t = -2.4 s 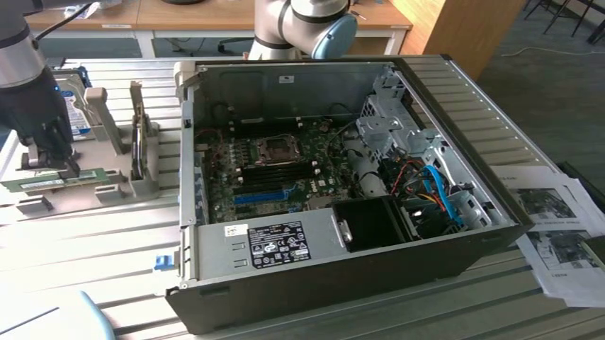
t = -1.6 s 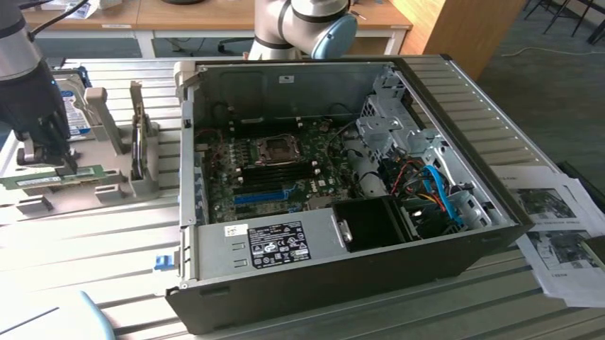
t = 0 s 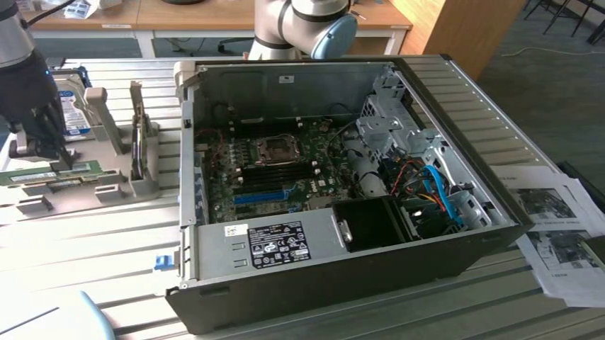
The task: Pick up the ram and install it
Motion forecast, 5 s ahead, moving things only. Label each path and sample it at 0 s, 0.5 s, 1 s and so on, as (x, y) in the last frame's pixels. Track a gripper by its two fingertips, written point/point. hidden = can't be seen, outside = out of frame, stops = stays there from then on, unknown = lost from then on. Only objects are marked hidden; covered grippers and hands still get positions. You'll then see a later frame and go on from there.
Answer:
green RAM stick: (48, 172) (46, 169) (43, 166) (40, 163) (37, 159) (34, 156) (31, 152) (28, 149) (25, 145) (22, 142) (20, 139)
black robot gripper: (61, 169)/(62, 165) (59, 166)/(60, 162) (56, 163)/(57, 159) (54, 160)/(55, 156) (51, 156)/(52, 153) (47, 153)/(48, 149) (44, 149)/(45, 145) (41, 145)/(42, 141) (38, 141)/(39, 137) (35, 138)/(36, 134) (33, 135)/(34, 131)

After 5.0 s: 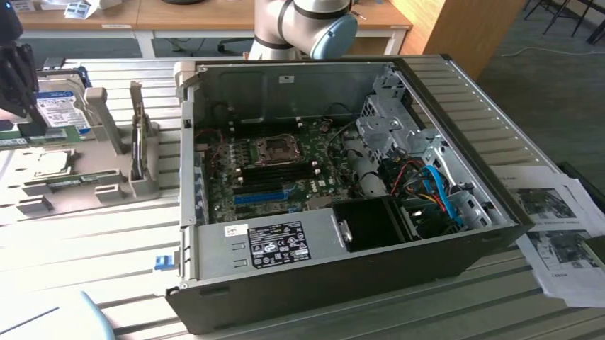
green RAM stick: (20, 139) (17, 135) (15, 132) (12, 128) (10, 125) (7, 122) (5, 119) (3, 115) (2, 112) (1, 108) (0, 105)
black robot gripper: (33, 135)/(34, 131) (30, 132)/(31, 128) (28, 128)/(29, 124) (25, 125)/(26, 121) (22, 121)/(23, 118) (19, 118)/(20, 114) (16, 114)/(17, 110) (14, 110)/(15, 107) (11, 106)/(13, 103) (9, 103)/(10, 99) (6, 100)/(8, 96)

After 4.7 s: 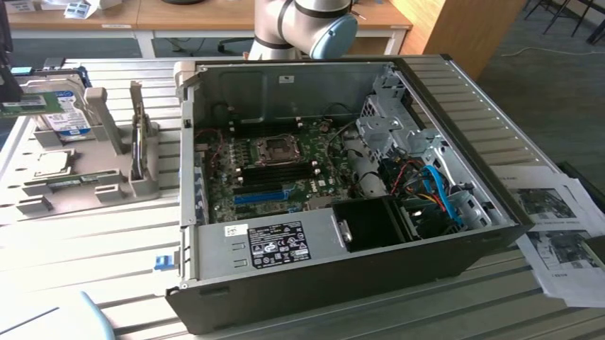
green RAM stick: (0, 107) (0, 104) (0, 103) (1, 103) (2, 103) (2, 103) (6, 103) (13, 102) (20, 102) (28, 102) (37, 101)
black robot gripper: (8, 101)/(9, 97) (6, 99)/(8, 95) (6, 97)/(8, 93) (9, 97)/(11, 93) (12, 97)/(14, 93) (15, 97)/(17, 93) (20, 97)/(22, 93) (29, 97)/(31, 93) (37, 96)/(39, 93) (46, 96)/(48, 92) (56, 95)/(57, 92)

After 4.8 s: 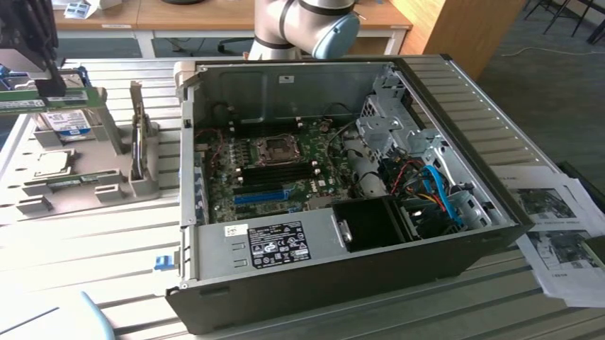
green RAM stick: (33, 101) (42, 100) (51, 100) (60, 100) (70, 99) (81, 99) (93, 98) (105, 97) (117, 97) (128, 97) (141, 96)
black robot gripper: (52, 95)/(54, 92) (61, 95)/(63, 92) (71, 95)/(72, 91) (80, 94)/(81, 91) (91, 94)/(92, 91) (102, 94)/(103, 90) (114, 93)/(115, 89) (126, 93)/(127, 89) (137, 92)/(138, 88) (149, 92)/(150, 88) (161, 92)/(162, 88)

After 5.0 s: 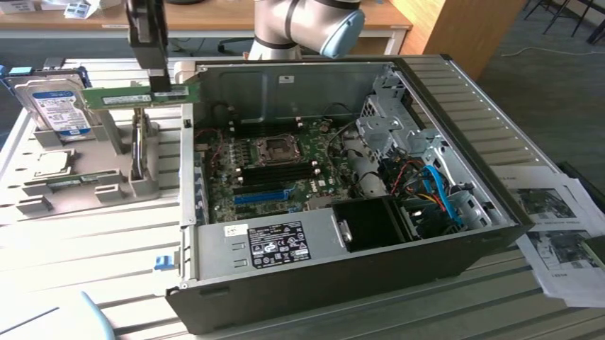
green RAM stick: (141, 96) (153, 96) (165, 95) (178, 94) (190, 94) (201, 93) (211, 93) (224, 92) (238, 92) (249, 91) (261, 91)
black robot gripper: (161, 92)/(162, 88) (173, 91)/(174, 87) (185, 90)/(186, 87) (197, 90)/(198, 86) (210, 89)/(211, 85) (221, 89)/(221, 85) (231, 88)/(231, 84) (244, 88)/(244, 84) (258, 87)/(258, 83) (270, 87)/(270, 83) (281, 86)/(281, 82)

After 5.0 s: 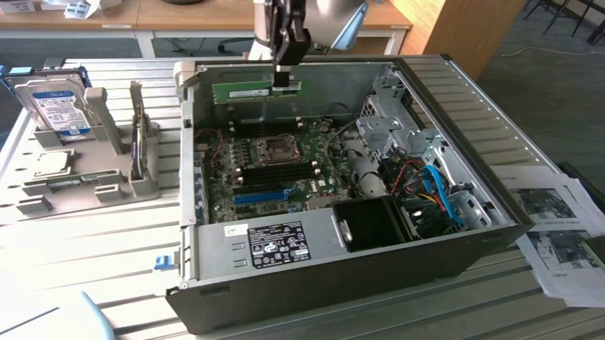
green RAM stick: (261, 91) (272, 91) (279, 91) (281, 92) (283, 93) stops
black robot gripper: (281, 86)/(281, 82) (291, 86)/(291, 82) (299, 86)/(298, 82) (300, 87)/(300, 83) (302, 87)/(302, 83) stops

